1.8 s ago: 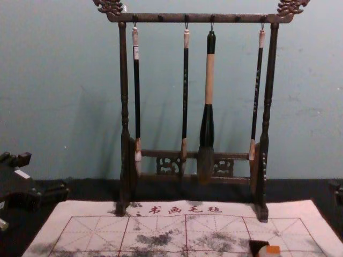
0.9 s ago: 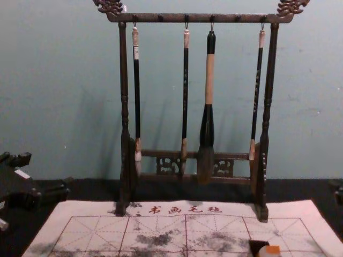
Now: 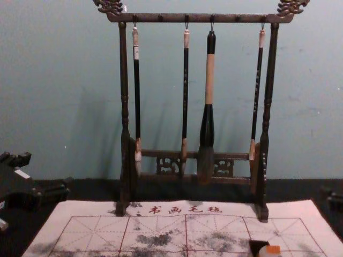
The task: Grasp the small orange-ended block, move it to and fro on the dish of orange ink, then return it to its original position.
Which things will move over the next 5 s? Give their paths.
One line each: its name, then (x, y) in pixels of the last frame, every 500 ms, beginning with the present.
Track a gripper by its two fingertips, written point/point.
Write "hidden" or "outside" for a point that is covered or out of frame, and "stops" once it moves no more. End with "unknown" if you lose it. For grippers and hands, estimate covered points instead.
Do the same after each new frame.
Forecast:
robot's right gripper: (325, 188)/outside (299, 232)/(323, 190) outside/(304, 209) outside/(284, 217) outside/(268, 209) outside/(271, 211) outside/(271, 211) outside/(272, 211) outside/(267, 214) outside/(266, 218) outside/(266, 220)

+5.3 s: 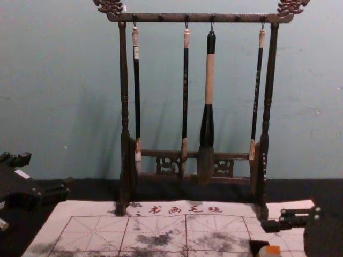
small orange-ended block: (268, 254) (268, 254) (267, 253) (265, 246) (267, 228) (259, 212) (227, 223) (205, 247) (194, 249) (190, 252) (190, 254)
robot's right gripper: outside/(264, 225) (264, 256)/(265, 238) (266, 251)/(267, 242) (266, 241)/(267, 232) (270, 219)/(271, 210) (267, 194)/(268, 188) (230, 207)/(231, 201) (206, 234)/(207, 227) (195, 238)/(195, 231) (189, 241)/(189, 234) (189, 245)/(189, 238)

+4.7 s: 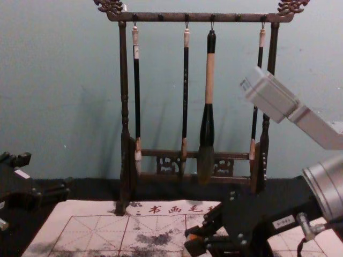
small orange-ended block: (189, 254) (190, 254) (198, 253) (203, 255) (208, 256) (193, 256) (183, 256) (186, 255) (192, 254) (203, 254) (211, 255)
robot's right gripper: (189, 245)/(189, 237) (190, 245)/(190, 238) (198, 244)/(198, 236) (209, 254)/(208, 246) outside/(203, 256) outside outside/(176, 251) (179, 253)/(178, 245) (189, 249)/(188, 242) (200, 248)/(199, 240) outside/(207, 251)

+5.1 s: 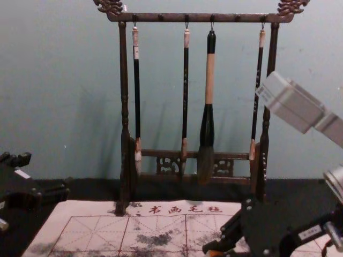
small orange-ended block: (213, 256) hidden (185, 256) (184, 255) (190, 254) hidden hidden hidden (184, 256) (186, 255) (190, 254)
robot's right gripper: outside/(207, 253) outside outside/(177, 256) (179, 255)/(178, 246) (190, 250)/(189, 242) (201, 248)/(200, 240) outside/(208, 250) outside outside outside/(179, 249) (188, 252)/(187, 243)

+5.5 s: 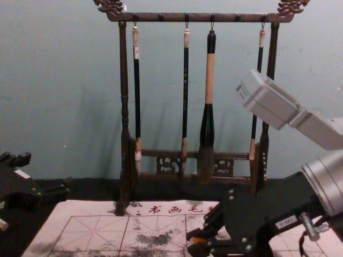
small orange-ended block: (194, 253) (220, 241) (246, 229) (272, 217) (280, 228) (272, 229) (268, 235) (265, 242) (265, 244) (267, 246) (269, 248)
robot's right gripper: (191, 249)/(190, 240) (199, 228)/(198, 220) (232, 196)/(231, 188) (276, 203)/(275, 195) (283, 216)/(282, 208) (273, 214)/(272, 207) (269, 223)/(268, 215) (265, 232)/(264, 225) (265, 235)/(263, 228) (263, 243)/(260, 223) (265, 254)/(259, 212)

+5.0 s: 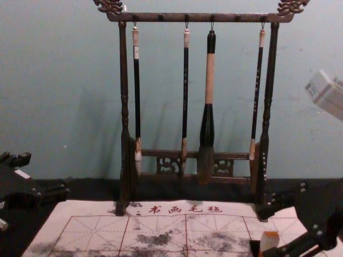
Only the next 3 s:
robot's right gripper: (265, 254)/(259, 212) (251, 177)/(265, 142) (282, 168)/(318, 144) (304, 201)/outside stops

